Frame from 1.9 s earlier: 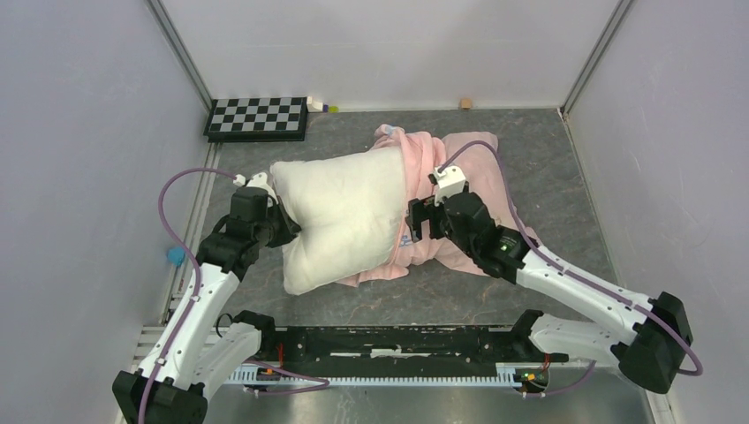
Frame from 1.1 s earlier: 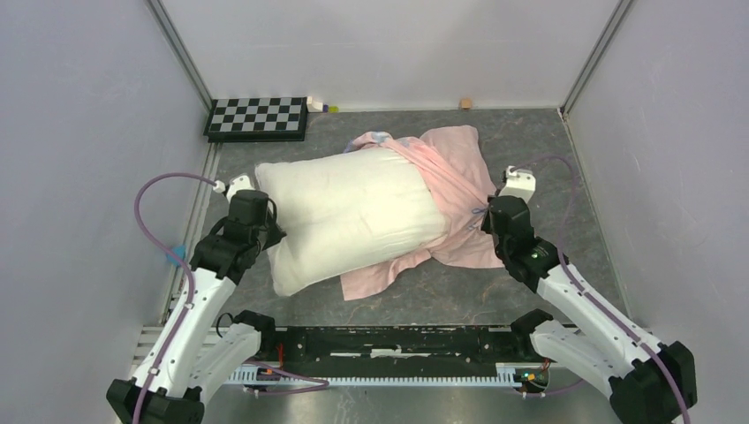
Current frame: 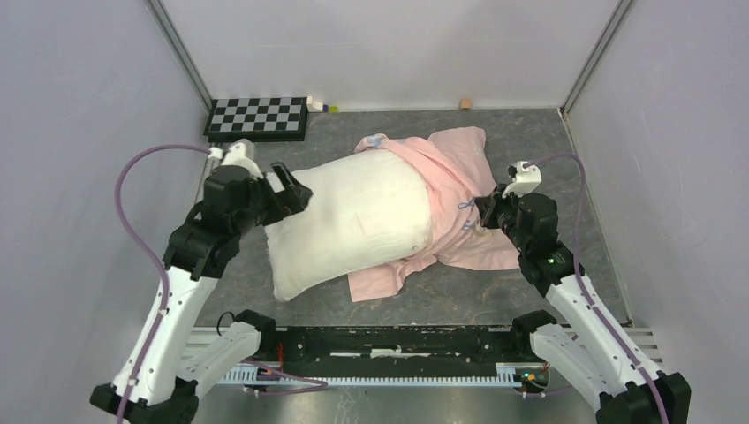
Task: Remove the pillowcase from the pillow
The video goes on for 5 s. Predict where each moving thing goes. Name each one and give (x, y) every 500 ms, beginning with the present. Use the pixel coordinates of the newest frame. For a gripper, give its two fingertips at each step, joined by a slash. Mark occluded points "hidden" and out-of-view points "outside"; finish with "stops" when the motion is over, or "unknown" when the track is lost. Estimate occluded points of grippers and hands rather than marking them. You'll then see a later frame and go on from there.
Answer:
white pillow: (351, 220) (351, 220) (348, 224) (342, 223) (331, 215) (331, 215) (331, 216) (331, 216) (328, 215) (318, 220) (310, 225)
pink pillowcase: (442, 211) (442, 211) (442, 211) (429, 213) (395, 219) (391, 218) (391, 216) (390, 215) (387, 211) (388, 212) (395, 220)
robot's left gripper: (281, 203)/(312, 192) (353, 212)/(390, 221) (358, 226)/(387, 229) (359, 215)/(359, 215) (313, 211)/(313, 211) (318, 215)/(318, 215) (321, 213)/(321, 213) (319, 212)/(319, 212) (316, 212)/(316, 212) (286, 204)/(286, 204) (267, 207)/(267, 207)
robot's right gripper: (477, 198)/(477, 198) (470, 200)/(470, 200) (469, 202)/(469, 202) (483, 206)/(483, 206) (533, 198)/(533, 198) (465, 198)/(497, 192) (448, 241)/(475, 230) (445, 276)/(468, 266) (458, 267)/(458, 267) (512, 202)/(512, 202) (564, 209)/(564, 209)

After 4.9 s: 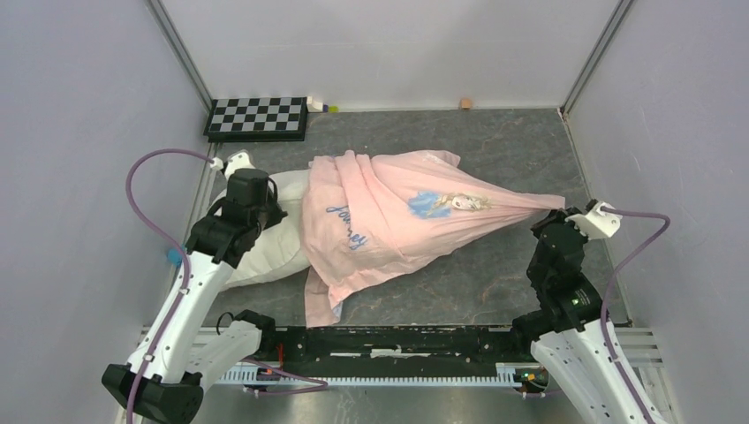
white pillow: (311, 225) (302, 223) (287, 231) (290, 230) (294, 230) (299, 228) (300, 228) (299, 230) (297, 235) (296, 240) (306, 236)
pink pillowcase: (396, 220) (391, 221) (384, 226) (386, 230) (388, 234) (391, 235) (391, 235) (398, 237) (418, 242) (438, 247) (453, 241)
robot's left gripper: (275, 206)/(275, 206) (250, 213)/(250, 213) (230, 221)/(230, 221) (216, 228)/(216, 228) (260, 212)/(260, 212) (280, 207)/(280, 207) (283, 207)/(283, 207) (281, 208)/(281, 208) (265, 211)/(265, 211) (246, 219)/(246, 219) (272, 212)/(272, 212)
robot's right gripper: (559, 208)/(559, 208) (566, 211)/(566, 211) (572, 213)/(572, 213) (583, 215)/(583, 215) (478, 194)/(513, 194) (414, 251)/(428, 223) (411, 276)/(420, 247) (438, 252)/(438, 252) (497, 216)/(497, 216) (547, 227)/(547, 227) (510, 214)/(510, 214)

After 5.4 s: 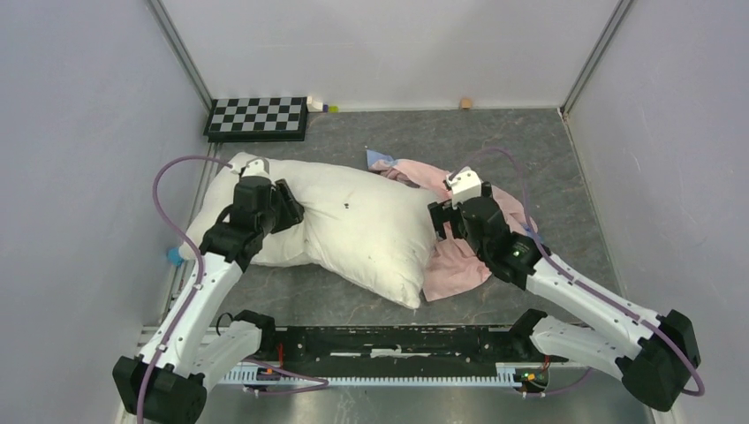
white pillow: (323, 226) (323, 229) (324, 232) (324, 234) (324, 234) (324, 234) (324, 234) (324, 234) (324, 234) (329, 225) (366, 189)
pink pillowcase: (460, 228) (463, 230) (466, 232) (470, 233) (480, 227) (495, 200) (493, 156) (462, 171) (461, 191) (465, 187) (501, 169)
robot's left gripper: (285, 214)/(302, 208) (293, 190)/(326, 182) (348, 198)/(382, 202) (345, 208)/(379, 210) (342, 211)/(374, 210) (340, 212)/(372, 210) (338, 210)/(371, 209) (330, 209)/(364, 207) (300, 217)/(336, 213) (295, 251)/(326, 241) (365, 196)/(392, 188)
robot's right gripper: (437, 215)/(470, 202) (438, 184)/(475, 174) (432, 172)/(463, 171) (439, 184)/(467, 195) (472, 193)/(472, 193) (539, 149)/(539, 149) (515, 48)/(515, 48) (501, 142)/(534, 151) (461, 178)/(492, 179) (465, 210)/(496, 209) (479, 211)/(512, 212)

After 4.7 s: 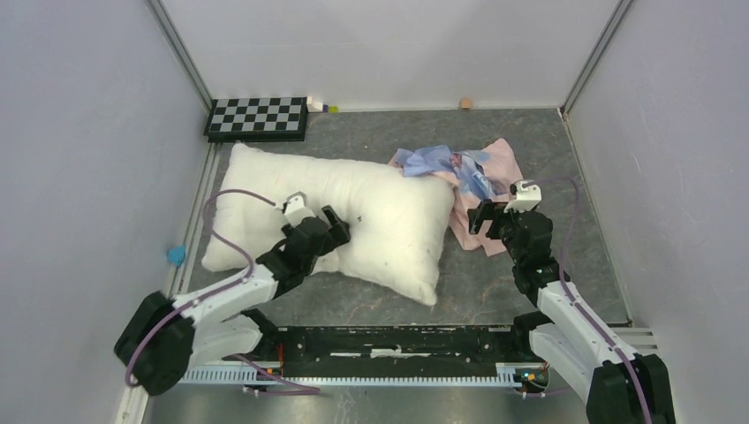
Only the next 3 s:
white pillow: (332, 219) (389, 169) stops
pink pillowcase: (468, 185) (524, 158) stops
robot's left gripper: (320, 239)/(347, 227) (370, 179)/(398, 174) (298, 181)/(331, 178) (246, 212)/(277, 201) (257, 207)/(286, 200) (262, 203)/(292, 198) (262, 203)/(292, 199)
robot's right gripper: (469, 209)/(501, 209) (485, 208)/(519, 208) (490, 205)/(526, 204) (499, 208)/(535, 209) (503, 206)/(539, 206) (502, 215)/(535, 214) (506, 203)/(541, 205)

